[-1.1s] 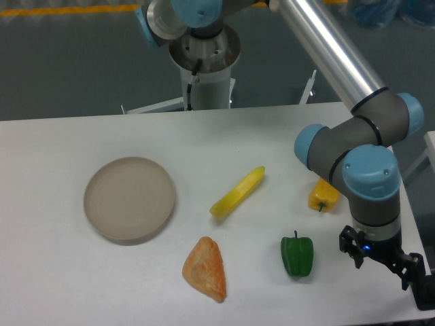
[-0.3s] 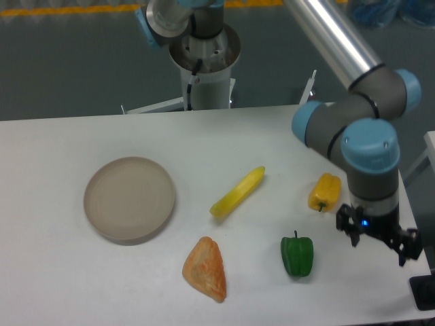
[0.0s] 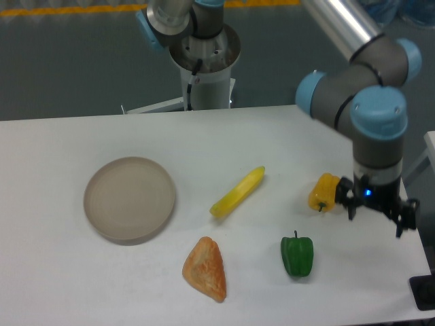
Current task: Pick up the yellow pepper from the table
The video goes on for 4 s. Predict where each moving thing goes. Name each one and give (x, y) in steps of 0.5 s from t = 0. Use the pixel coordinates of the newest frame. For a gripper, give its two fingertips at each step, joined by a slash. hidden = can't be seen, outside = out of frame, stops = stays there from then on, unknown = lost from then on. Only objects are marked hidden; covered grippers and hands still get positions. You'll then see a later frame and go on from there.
yellow bell pepper: (325, 192) (325, 192) (325, 192) (325, 192) (325, 192) (324, 192) (325, 192) (329, 191) (333, 188)
gripper: (398, 233)/(353, 217) (394, 178)/(352, 165) (384, 171)/(345, 160) (361, 180)/(326, 169) (350, 188)/(315, 176) (343, 192)/(310, 179) (334, 193)/(315, 185) (338, 191)/(329, 187) (337, 190)/(327, 186)

